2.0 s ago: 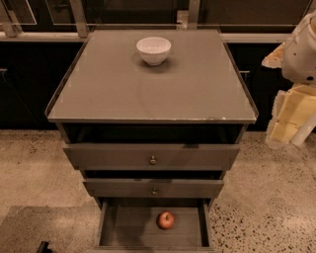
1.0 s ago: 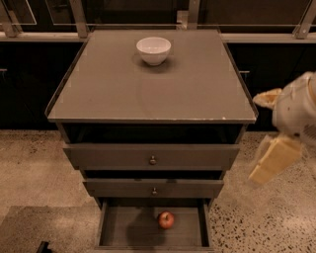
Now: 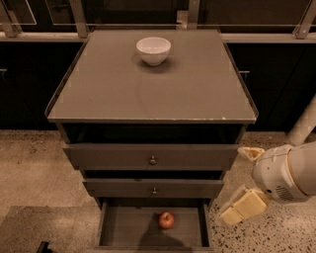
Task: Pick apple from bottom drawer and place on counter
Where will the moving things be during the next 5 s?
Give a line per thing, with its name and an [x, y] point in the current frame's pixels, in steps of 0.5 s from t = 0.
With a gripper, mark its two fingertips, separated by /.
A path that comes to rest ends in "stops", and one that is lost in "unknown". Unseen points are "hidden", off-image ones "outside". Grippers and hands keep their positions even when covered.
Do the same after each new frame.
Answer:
two-finger robot gripper: [238, 150]/[220, 221] [239, 170]/[208, 226] [235, 197]/[197, 234] [232, 194]/[199, 232] [229, 191]/[202, 230] [224, 191]/[203, 229] [214, 195]/[201, 231] [214, 197]/[200, 232] [211, 209]/[192, 241] [207, 219]/[186, 249] [202, 220]/[182, 249]

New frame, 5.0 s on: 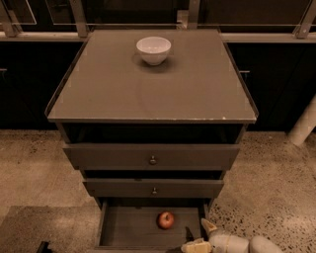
two-finger robot gripper: [202, 220]/[182, 249] [195, 219]/[174, 246] [188, 218]/[167, 243] [182, 215]/[160, 240] [177, 210]/[155, 235] [174, 207]/[152, 231] [174, 207]/[152, 231] [172, 206]/[149, 230] [168, 207]/[150, 226] [163, 209]/[152, 222] [162, 210]/[153, 221]

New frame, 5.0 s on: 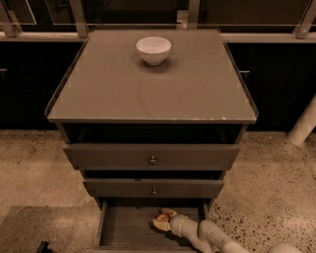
red apple: [163, 220] [163, 220] [172, 221] [180, 223] [183, 225] [184, 224] [181, 219] [188, 214] [188, 213] [191, 190] [192, 167]
two-finger robot gripper: [162, 210]/[153, 221] [162, 210]/[153, 221] [170, 211]/[161, 223] [178, 212]/[169, 226] [180, 213]/[171, 228] [179, 211]/[171, 229] [174, 204]/[165, 228] [180, 197]/[171, 222] [180, 196]/[171, 222] [180, 172]/[172, 203] [178, 147]/[173, 182]

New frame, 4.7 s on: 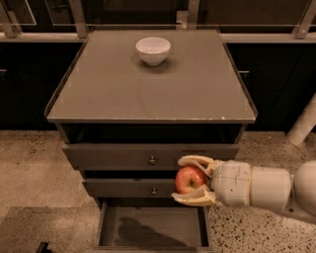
red apple: [191, 181] [193, 160] [195, 139] [196, 114] [193, 79] [190, 72] [187, 76] [185, 82] [184, 84] [183, 87] [179, 97]
two-finger robot gripper: [179, 162]/[172, 195] [178, 140]/[173, 176] [180, 119]/[176, 155] [182, 95]/[178, 129] [179, 61]/[176, 94] [178, 55]/[175, 84] [177, 60]/[172, 86] [175, 67]/[171, 92] [174, 69]/[170, 93] [178, 65]/[172, 98] [187, 50]/[177, 113]

